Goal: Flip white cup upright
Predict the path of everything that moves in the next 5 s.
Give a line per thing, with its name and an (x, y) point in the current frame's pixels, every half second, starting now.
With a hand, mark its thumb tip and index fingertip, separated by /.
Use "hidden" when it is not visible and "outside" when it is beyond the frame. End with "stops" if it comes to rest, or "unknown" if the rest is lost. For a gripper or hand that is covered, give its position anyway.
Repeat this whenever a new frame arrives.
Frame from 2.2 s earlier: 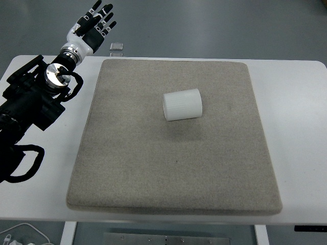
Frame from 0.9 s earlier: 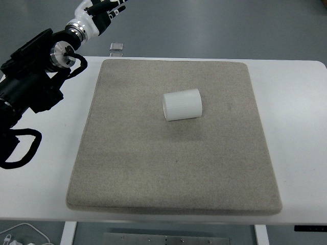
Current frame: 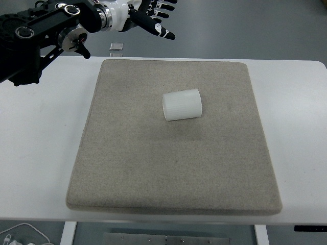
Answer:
white cup: (182, 105) (182, 105) (182, 105) (182, 105) (182, 105) (182, 105) (183, 106) (188, 93) (189, 76) (183, 55) (175, 45)
black and white robot hand: (174, 37)/(177, 2) (177, 89)/(190, 52) (187, 107)/(203, 73) (190, 111)/(205, 79) (189, 115)/(203, 83) (187, 121)/(201, 91) (187, 120)/(200, 93) (194, 105)/(204, 76) (196, 87)/(203, 56) (189, 64)/(192, 31) (179, 53)/(177, 18)

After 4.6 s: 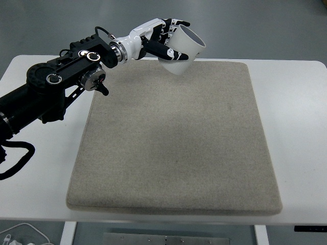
white cup: (182, 50) (172, 43) (163, 40) (157, 48) (157, 58) (158, 68) (158, 76) (158, 78) (151, 84) stops
black and white robot hand: (188, 58)/(189, 24) (177, 51)/(173, 16) (167, 47)/(159, 11) (162, 54)/(152, 21) (162, 65)/(153, 32) (162, 76)/(155, 43) (162, 85)/(157, 52) (162, 86)/(157, 53) (162, 85)/(154, 49) (165, 78)/(156, 40) (168, 70)/(159, 30)

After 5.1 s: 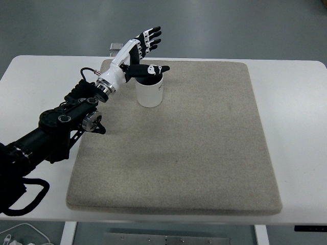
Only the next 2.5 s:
black and white robot hand: (169, 68)/(160, 28) (159, 40)/(144, 0) (135, 18)/(116, 0) (119, 7)/(98, 3) (115, 16)/(98, 12) (111, 25)/(99, 21)

